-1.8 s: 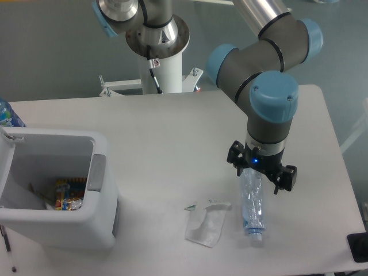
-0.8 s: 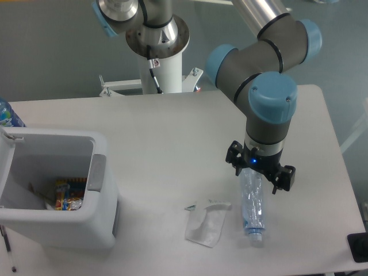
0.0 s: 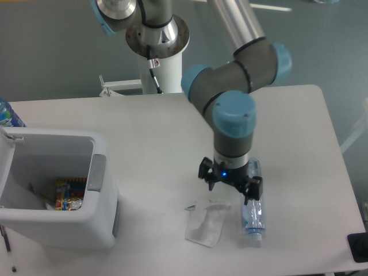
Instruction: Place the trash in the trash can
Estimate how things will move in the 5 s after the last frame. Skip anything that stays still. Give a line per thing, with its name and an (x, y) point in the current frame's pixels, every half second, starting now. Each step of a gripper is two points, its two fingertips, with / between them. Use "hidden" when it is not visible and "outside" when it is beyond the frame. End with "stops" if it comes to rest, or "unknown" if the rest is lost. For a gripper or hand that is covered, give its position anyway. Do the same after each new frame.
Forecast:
white plastic wrapper: (206, 223) (206, 223) (206, 223) (207, 222) (208, 221) (209, 222) (205, 223) (196, 223) (171, 211) (116, 193) (75, 187)
gripper: (244, 200)/(212, 188) (231, 214)/(201, 201) (215, 220)/(187, 206) (200, 218)/(193, 214) (197, 216)/(197, 216) (200, 217)/(200, 217) (196, 227)/(196, 227) (192, 213)/(192, 213) (165, 196)/(165, 196) (109, 178)/(108, 177) (66, 170)/(39, 156)

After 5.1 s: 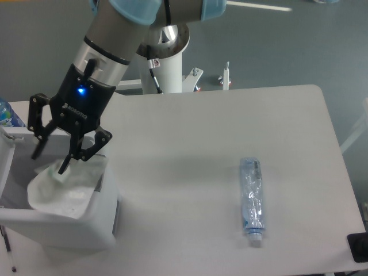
white plastic wrapper: (67, 186) (71, 197) stops
gripper: (69, 172)/(28, 149) (72, 173)/(27, 148) (121, 187)/(76, 167) (194, 207)/(151, 194) (257, 202)/(220, 204) (264, 212)/(228, 210) (270, 215)/(235, 210) (274, 218)/(241, 212) (268, 220)/(236, 214) (267, 220)/(236, 214) (256, 222)/(230, 216)

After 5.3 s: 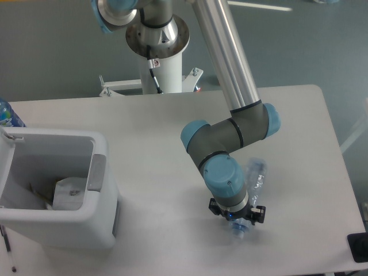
clear plastic bottle: (248, 199) (246, 198) (244, 198) (241, 200) (237, 205) (221, 208) (196, 208) (148, 196) (87, 183) (55, 190) (63, 188)
gripper: (254, 221)/(230, 217) (253, 221)/(232, 218) (253, 221)/(232, 218) (252, 223)/(230, 219) (251, 227)/(227, 223) (238, 230)/(212, 224) (218, 228)/(187, 219) (169, 213)/(137, 197) (96, 202)/(61, 180) (68, 213)/(34, 190) (52, 218)/(16, 193)

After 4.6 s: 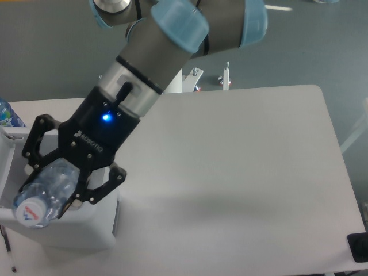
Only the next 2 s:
clear plastic bottle: (49, 192) (66, 187) (84, 183) stops
gripper: (55, 216)/(21, 193) (55, 219)/(17, 192) (76, 220)/(28, 188) (160, 221)/(112, 195) (217, 225)/(168, 210)

